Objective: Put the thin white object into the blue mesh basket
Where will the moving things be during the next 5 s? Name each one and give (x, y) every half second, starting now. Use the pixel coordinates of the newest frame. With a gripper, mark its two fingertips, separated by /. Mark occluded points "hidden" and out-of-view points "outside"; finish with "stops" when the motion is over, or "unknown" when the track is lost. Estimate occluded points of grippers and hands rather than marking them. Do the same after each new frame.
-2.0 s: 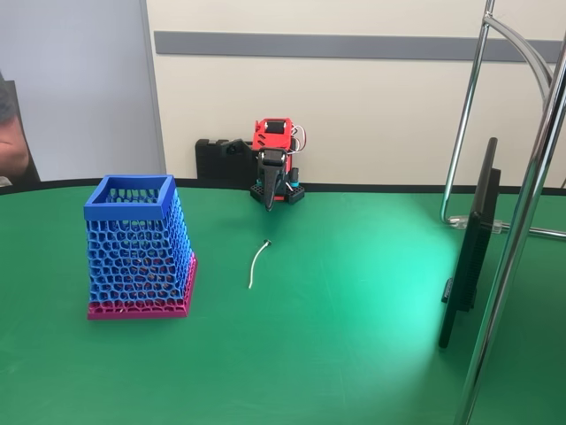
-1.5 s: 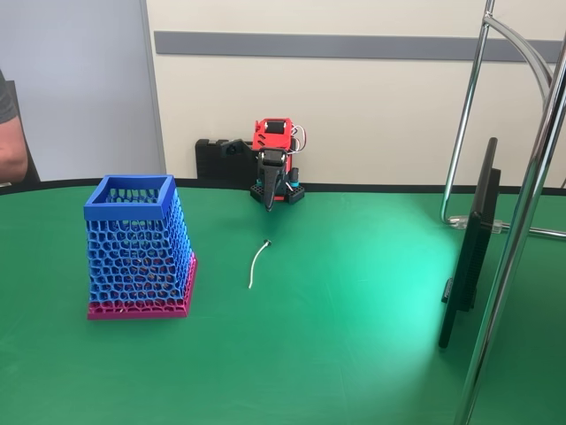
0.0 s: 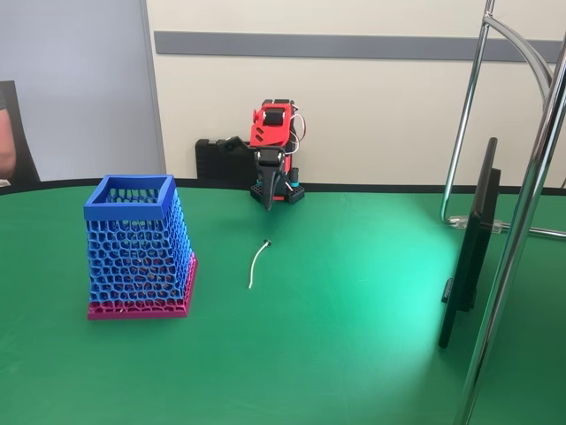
gripper: (267, 211)/(267, 211) (259, 200)/(259, 200) (261, 208)/(261, 208) (259, 216)/(262, 218) (264, 227)/(275, 232) (265, 230)/(279, 233) (265, 234)/(278, 237) (265, 238)/(278, 241) (264, 241)/(276, 244) (261, 244)/(273, 247) (260, 246)/(272, 250)

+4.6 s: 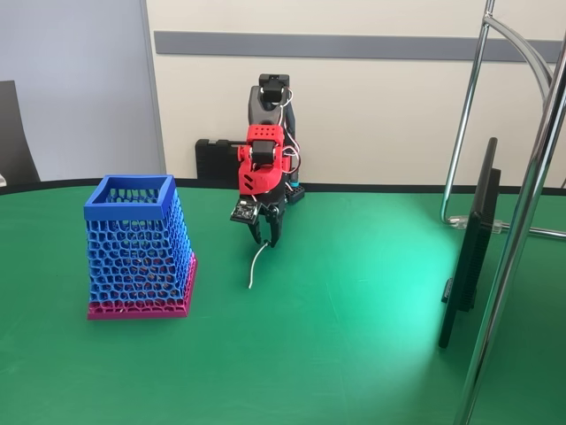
thin white mushroom-like stalk: (256, 261) (256, 261) (256, 261) (255, 262) (255, 262) (248, 254) (243, 237) (218, 201) (169, 168) (158, 173) (148, 190)
gripper: (260, 244)/(273, 248) (260, 247)/(272, 251) (259, 250)/(271, 253) (260, 249)/(262, 250) (260, 249)/(261, 249) (256, 249)/(257, 250) (255, 244)/(256, 244) (248, 213)/(248, 213) (201, 173)/(200, 172) (179, 169)/(178, 168) (155, 184)/(132, 171)

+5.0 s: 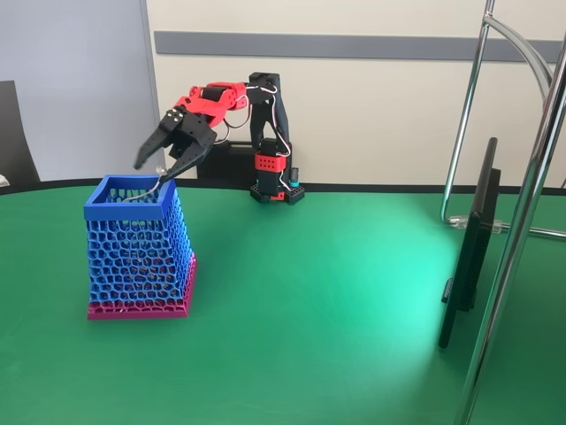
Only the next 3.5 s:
thin white mushroom-like stalk: (148, 190) (138, 180) (135, 201) (134, 229) (132, 257) (132, 263) stops
gripper: (155, 184)/(132, 171) (141, 166)/(94, 140) (132, 156)/(90, 130) (163, 121)/(133, 91) (244, 125)/(232, 96) (270, 175)/(269, 156) (271, 214)/(273, 202) (272, 213)/(272, 213)

